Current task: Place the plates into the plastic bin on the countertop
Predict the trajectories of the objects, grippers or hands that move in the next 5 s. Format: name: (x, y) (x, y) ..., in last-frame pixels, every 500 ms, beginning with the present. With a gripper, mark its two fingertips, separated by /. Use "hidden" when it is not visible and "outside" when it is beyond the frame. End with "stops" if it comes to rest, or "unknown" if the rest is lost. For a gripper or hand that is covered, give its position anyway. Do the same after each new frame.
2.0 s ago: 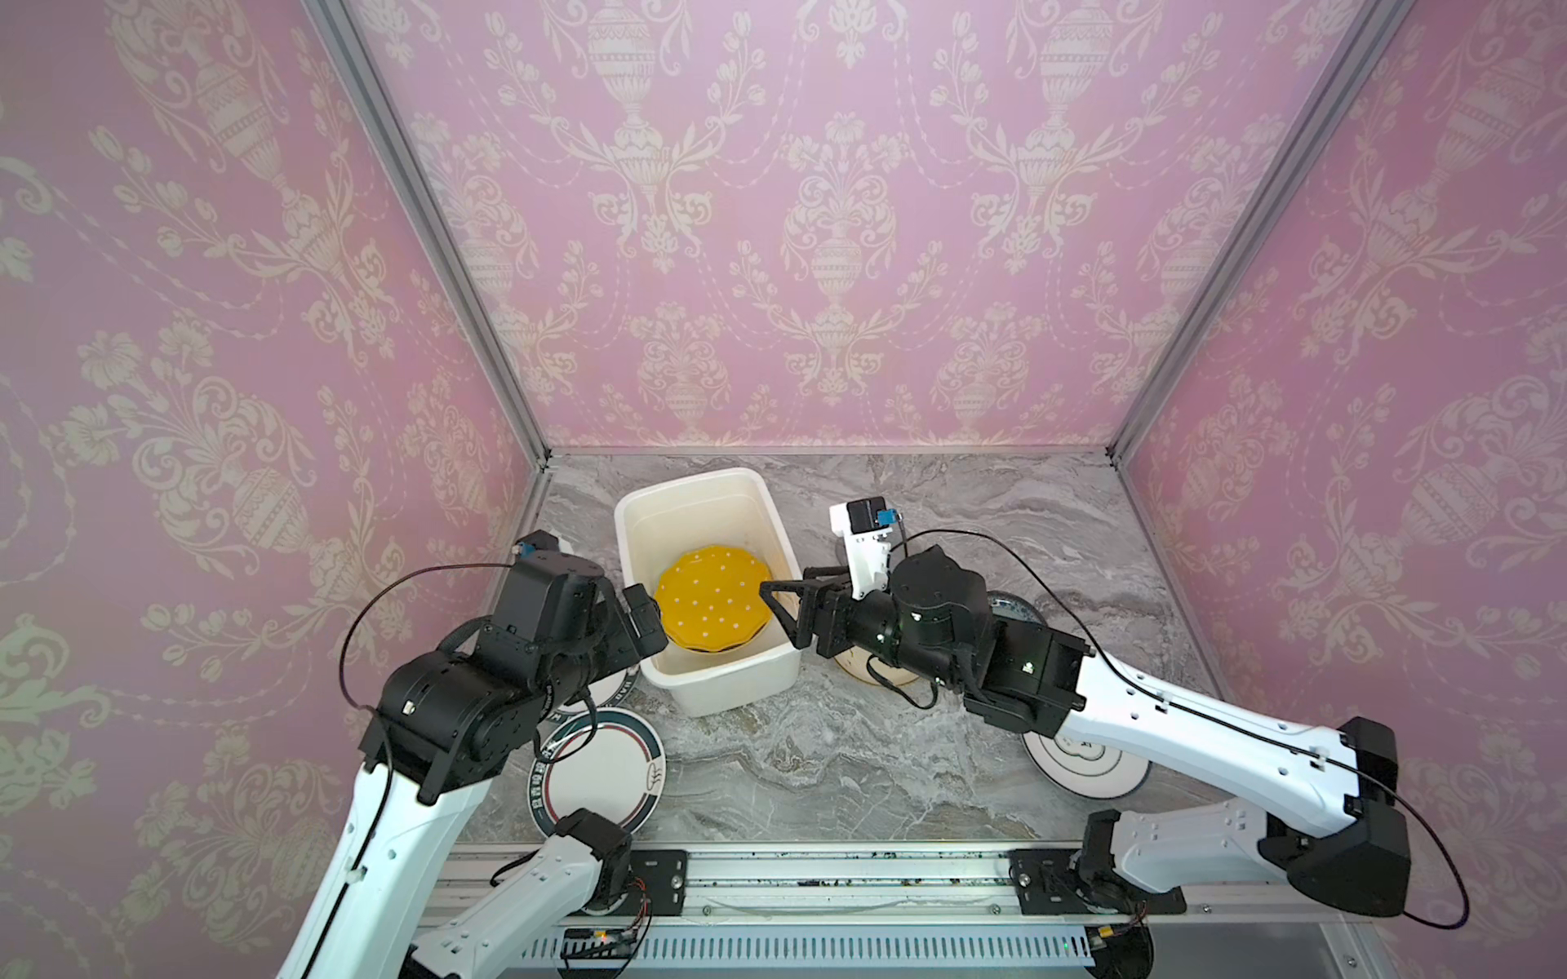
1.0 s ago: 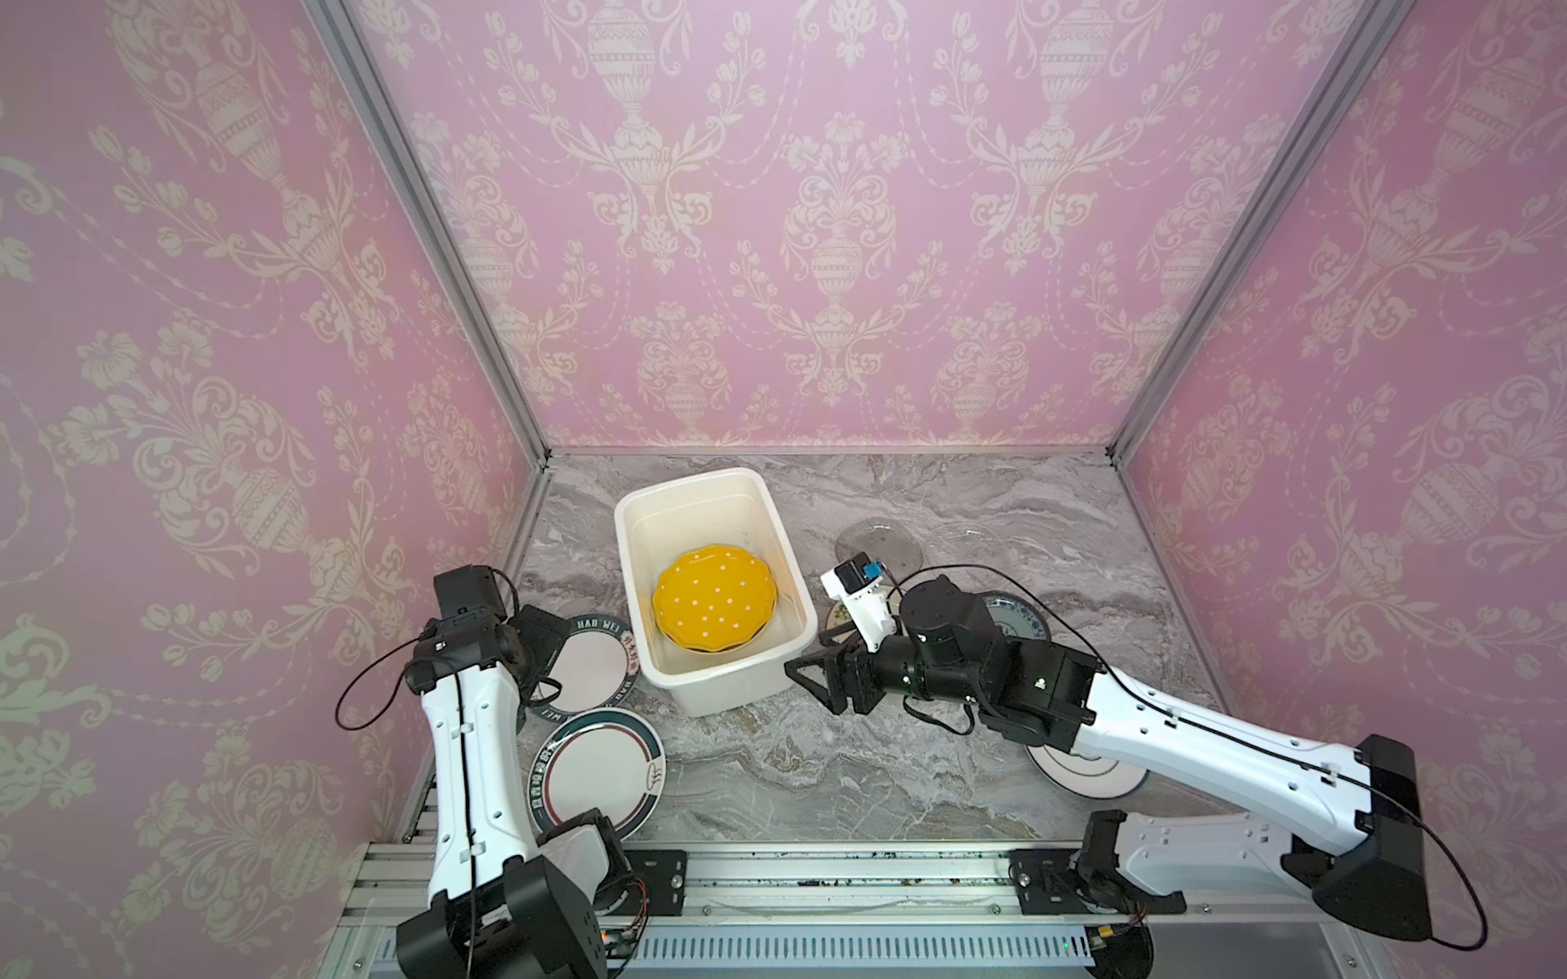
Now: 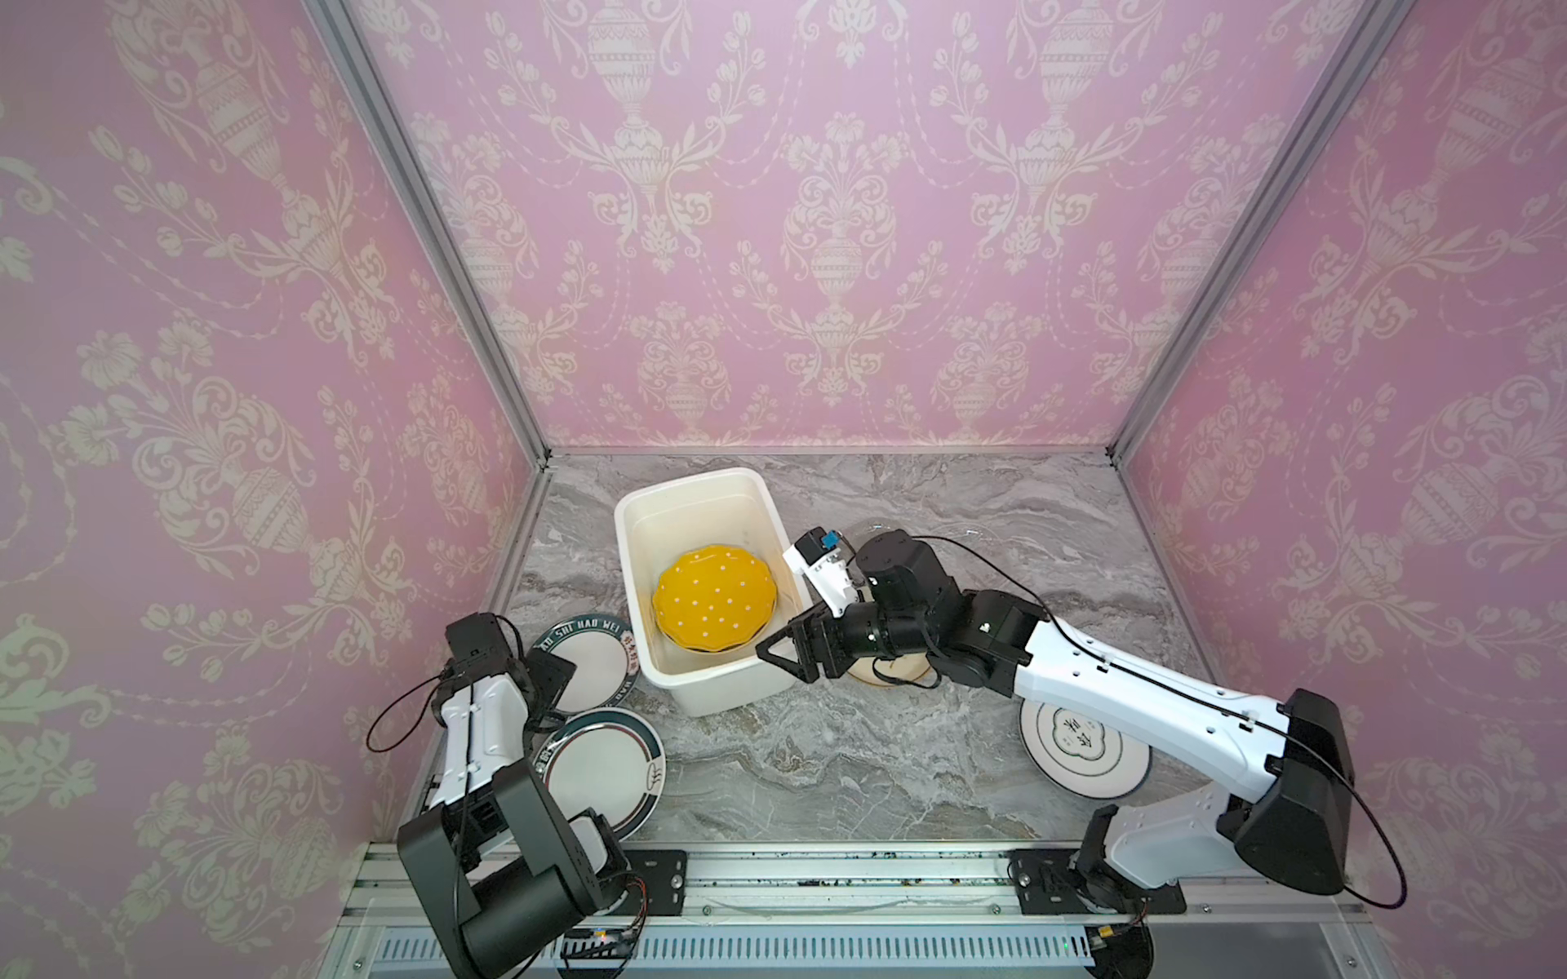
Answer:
white plate with lettered green rim: (583, 666) (588, 656) (593, 645) (592, 634) (592, 618) (580, 605) (553, 580) (500, 509) (590, 440) (686, 471) (775, 528)
robot's left gripper: (527, 736)/(559, 676) (548, 716)/(572, 673) (560, 690)/(576, 662) (564, 677)/(575, 657) (569, 662)/(572, 656) (566, 650)/(567, 647) (537, 633)/(538, 630) (478, 558)/(479, 555) (553, 483)/(554, 480) (657, 495)/(658, 492) (723, 554)/(724, 552)
robot's right gripper: (757, 651)/(787, 629) (753, 657)/(784, 635) (751, 655)/(782, 635) (751, 655)/(782, 635) (751, 657)/(782, 638) (751, 658)/(783, 638) (752, 654)/(784, 636) (765, 655)/(796, 640) (782, 619)/(813, 609) (889, 511)/(915, 517) (920, 496)/(939, 506)

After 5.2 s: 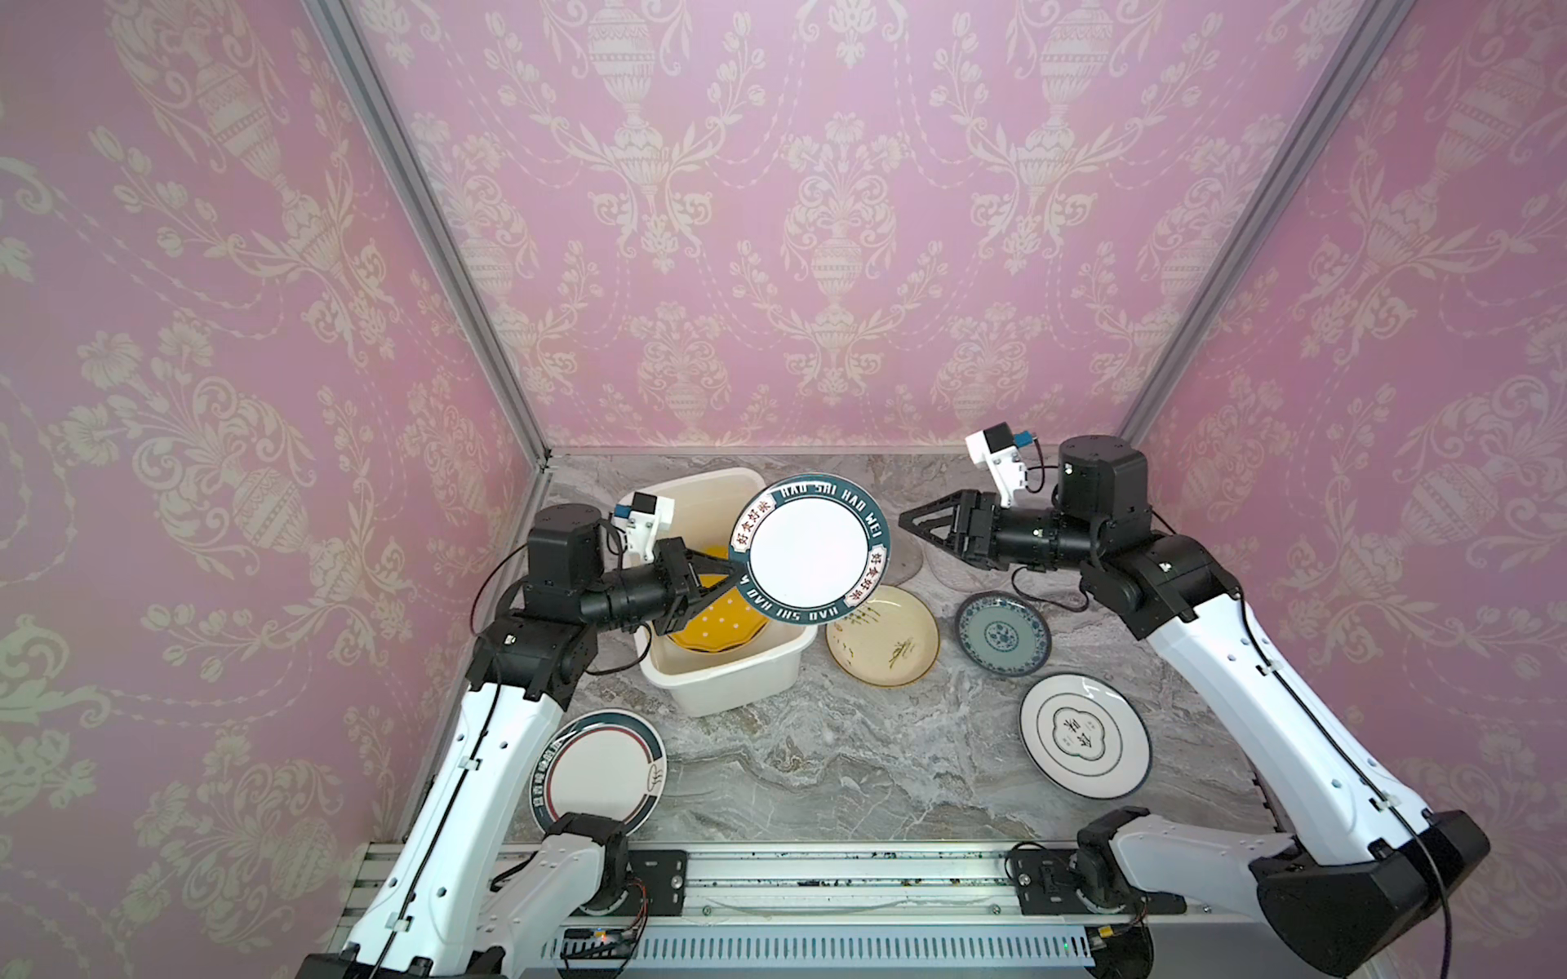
white plate with lettered green rim: (810, 551) (828, 565) (820, 563) (791, 558) (745, 550) (706, 545) (697, 553) (687, 551) (692, 556) (701, 571) (705, 590)
robot's left gripper: (742, 571)/(744, 569) (760, 583)/(762, 581) (751, 581)/(754, 578) (651, 567)/(684, 549) (551, 587)/(597, 560) (534, 602)/(584, 574) (526, 603)/(580, 578) stops
robot's right gripper: (900, 519)/(916, 530) (860, 540)/(865, 543) (855, 542)/(857, 543) (832, 543)/(834, 544) (761, 537)/(763, 540) (735, 550)/(737, 553) (726, 568)/(727, 571) (707, 558)/(708, 562) (711, 558)/(713, 561) (726, 581)/(727, 584) (726, 591)/(728, 595)

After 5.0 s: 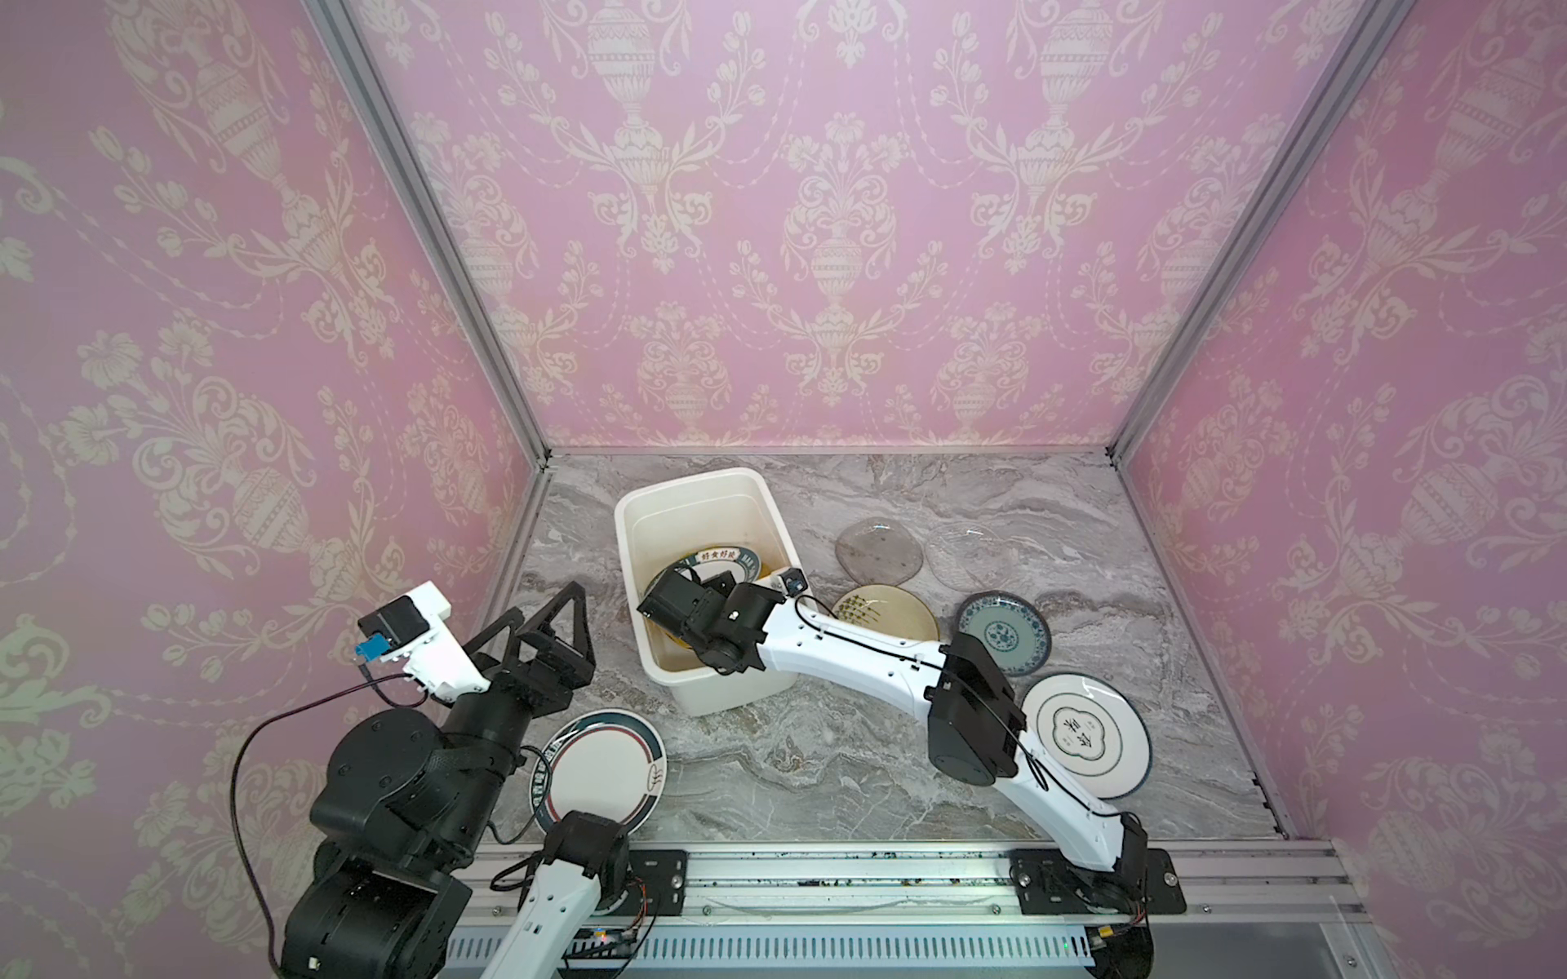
robot's left gripper: (522, 611)/(581, 587) (518, 613)/(578, 587) (515, 613)/(575, 587) (511, 616)/(572, 588) (510, 617)/(572, 589) (510, 616)/(573, 587) (510, 634)/(582, 599) (537, 704)/(618, 669) (525, 794)/(589, 732) (530, 804)/(582, 740) (536, 821)/(575, 750)
robot's right gripper: (726, 591)/(728, 595) (720, 599)/(729, 614) (716, 598)/(733, 630) (717, 598)/(743, 644) (716, 589)/(750, 639) (713, 565)/(750, 613) (696, 513)/(744, 555) (729, 552)/(780, 570) (738, 584)/(780, 592) (778, 567)/(815, 576) (790, 570)/(829, 580)

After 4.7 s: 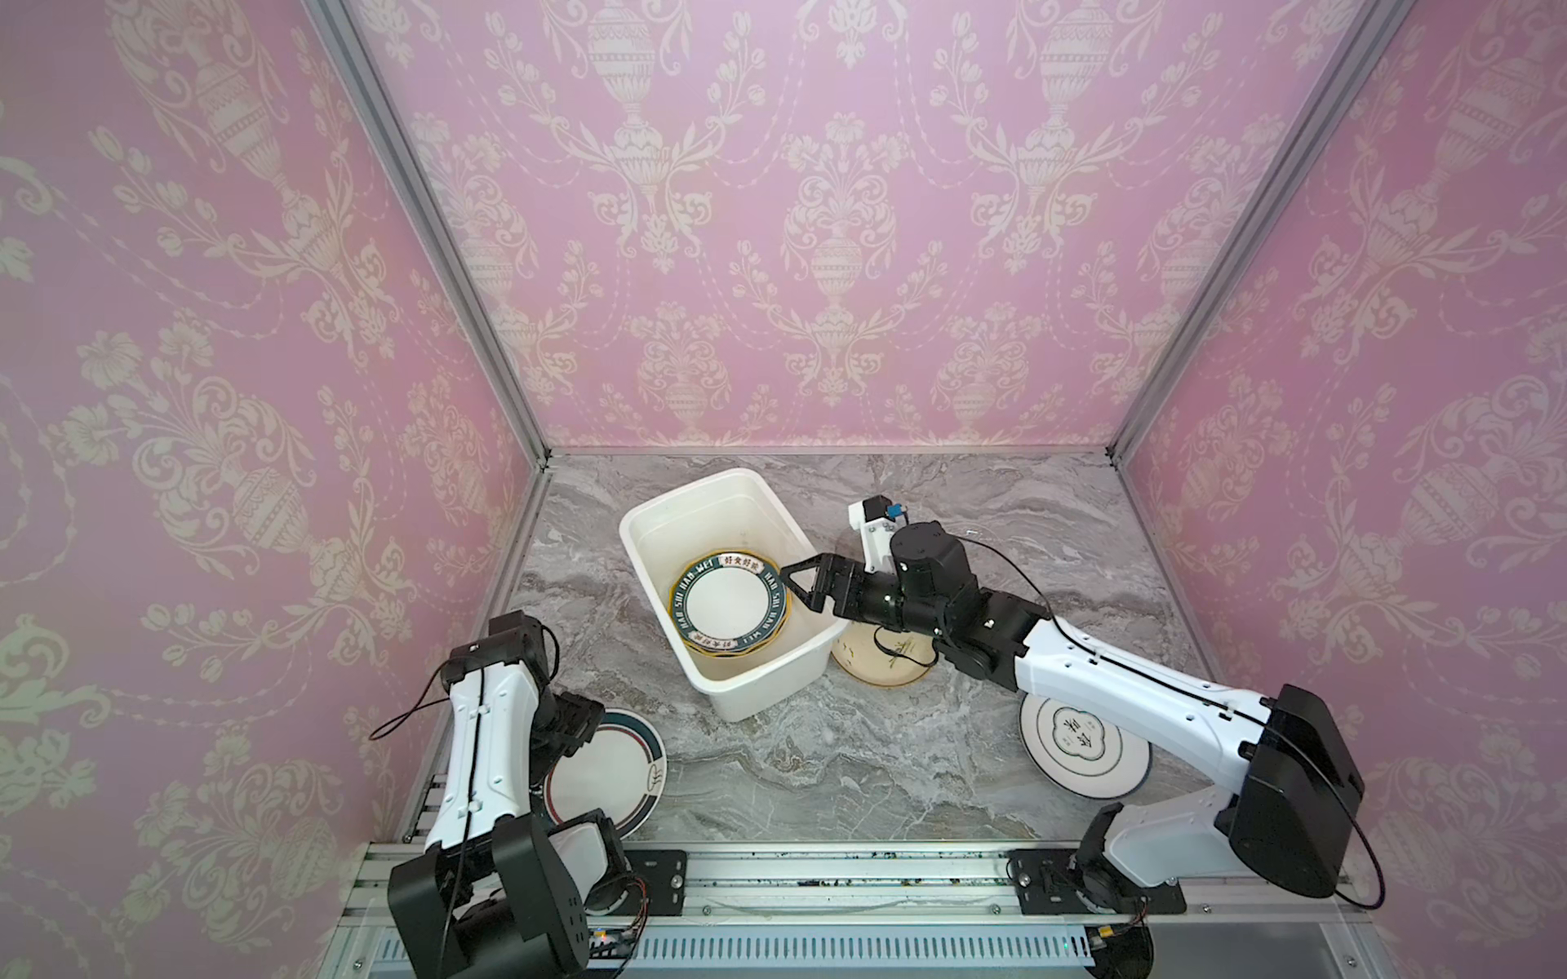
white plate with green and red stripes: (597, 773) (597, 773) (597, 773) (595, 759) (597, 738) (600, 718) (602, 698) (605, 685) stops
robot's left gripper: (539, 809)/(586, 742) (524, 824)/(565, 755) (520, 826)/(558, 759) (532, 809)/(564, 744) (548, 798)/(570, 733) (549, 783)/(566, 719) (546, 751)/(563, 690) (542, 702)/(562, 642) (562, 693)/(598, 637) (558, 719)/(592, 665) (547, 721)/(582, 672)

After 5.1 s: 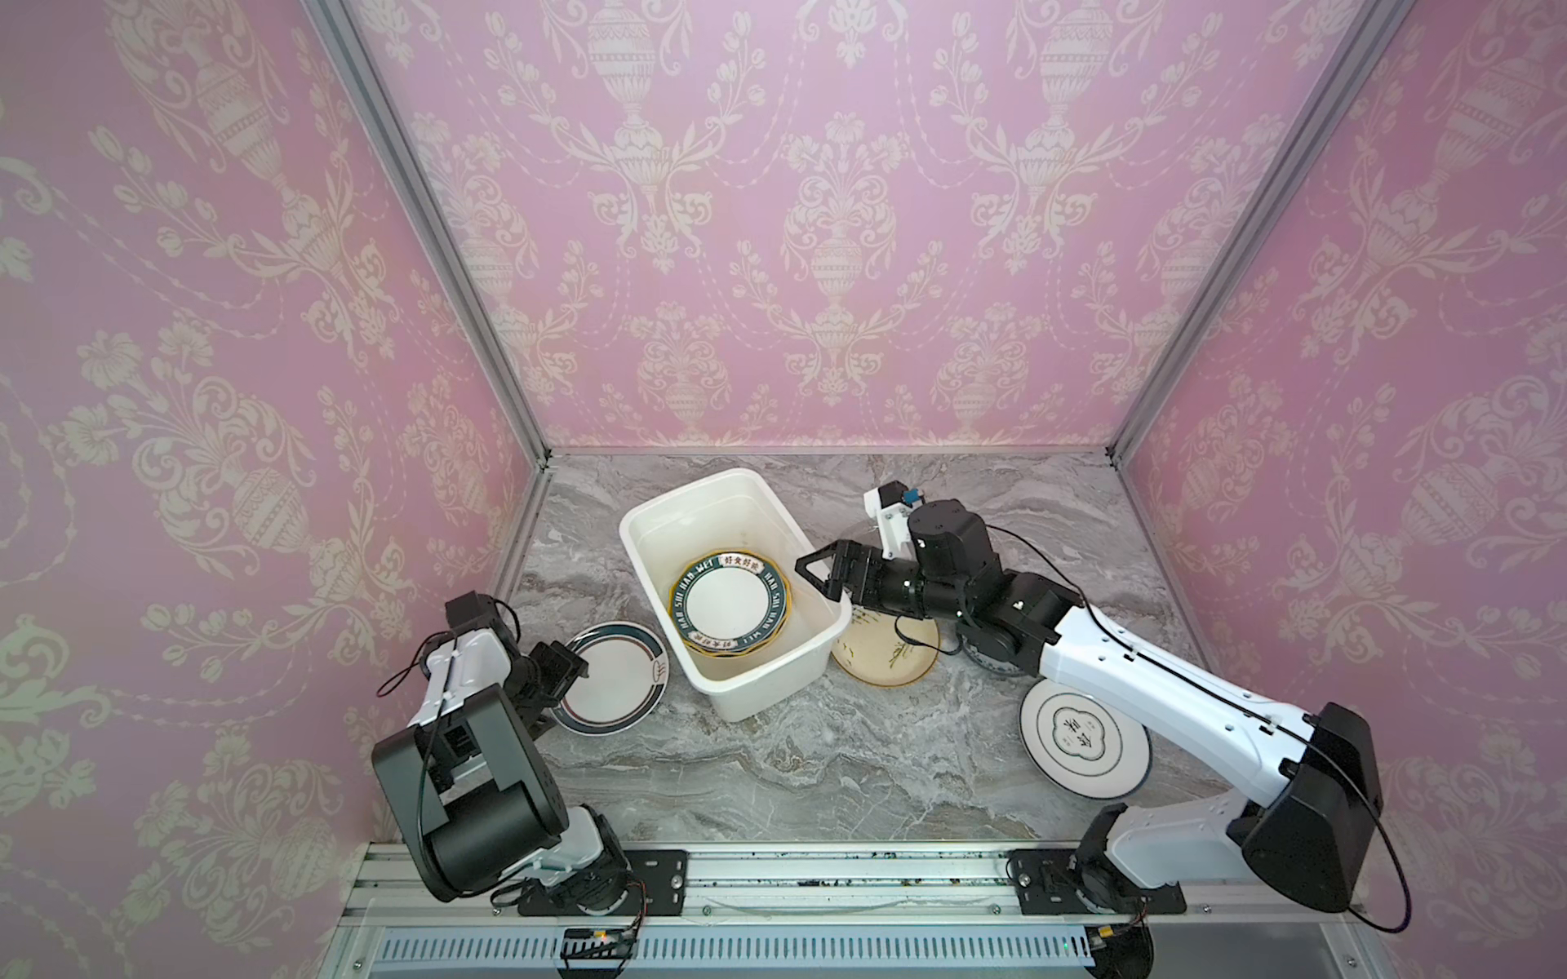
white plate with green and red stripes: (607, 678) (614, 667) (619, 647) (620, 630) (611, 619) (587, 574) (598, 492) (705, 462) (768, 511) (794, 544) (799, 553)
robot's left gripper: (553, 720)/(584, 675) (570, 700)/(592, 666) (575, 668)/(588, 647) (584, 650)/(588, 642) (582, 653)/(583, 650) (550, 608)/(551, 605) (567, 515)/(568, 512) (667, 492)/(668, 489) (721, 545)/(723, 543) (750, 577)/(752, 575) (745, 579)/(747, 576)
robot's right gripper: (797, 565)/(838, 578) (792, 568)/(834, 581) (786, 566)/(826, 580) (783, 571)/(823, 586) (780, 571)/(821, 586) (779, 565)/(821, 580) (776, 560)/(819, 576) (813, 512)/(855, 528) (874, 487)/(907, 503) (838, 542)/(852, 549) (839, 542)/(843, 544)

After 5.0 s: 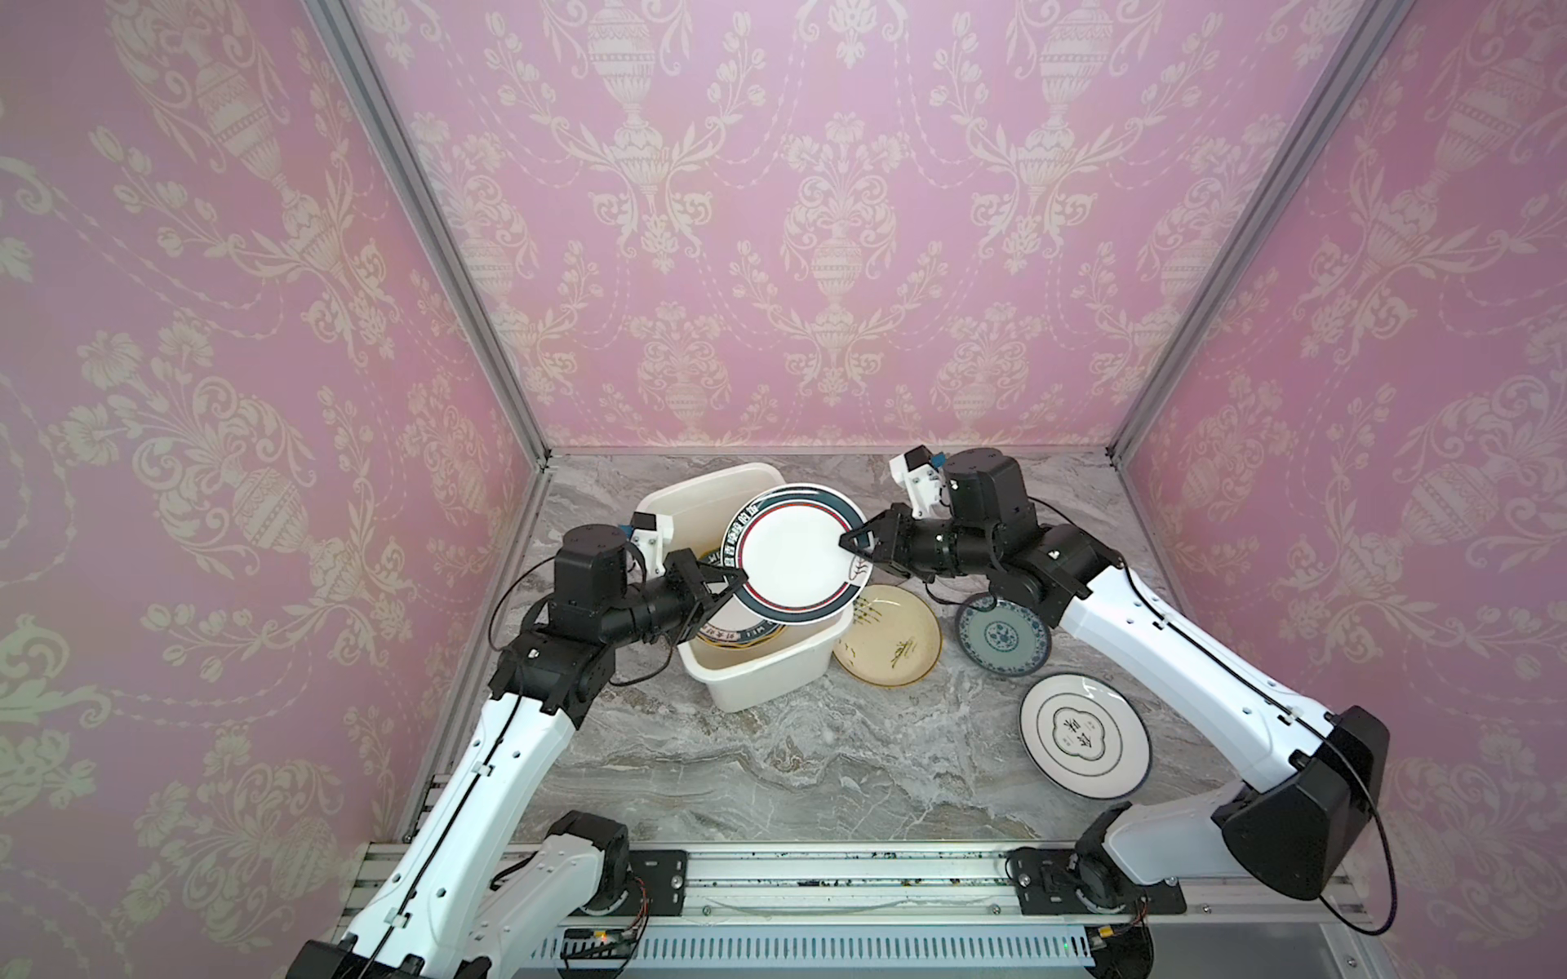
white plate with green and red stripes: (798, 553) (765, 548) (738, 544) (742, 550) (746, 567) (749, 581) (747, 584) (742, 589) stops
robot's left gripper: (744, 578)/(746, 576) (684, 578)/(706, 548) (618, 588)/(659, 555) (609, 594)/(655, 563) stops
robot's right gripper: (839, 542)/(842, 544) (814, 544)/(817, 545) (775, 541)/(777, 544) (775, 540)/(778, 543) (767, 565)/(769, 567) (768, 574)/(773, 578) (759, 567)/(780, 584) (746, 570)/(778, 589) (736, 585)/(781, 605) (730, 590)/(784, 608) (710, 543)/(767, 560)

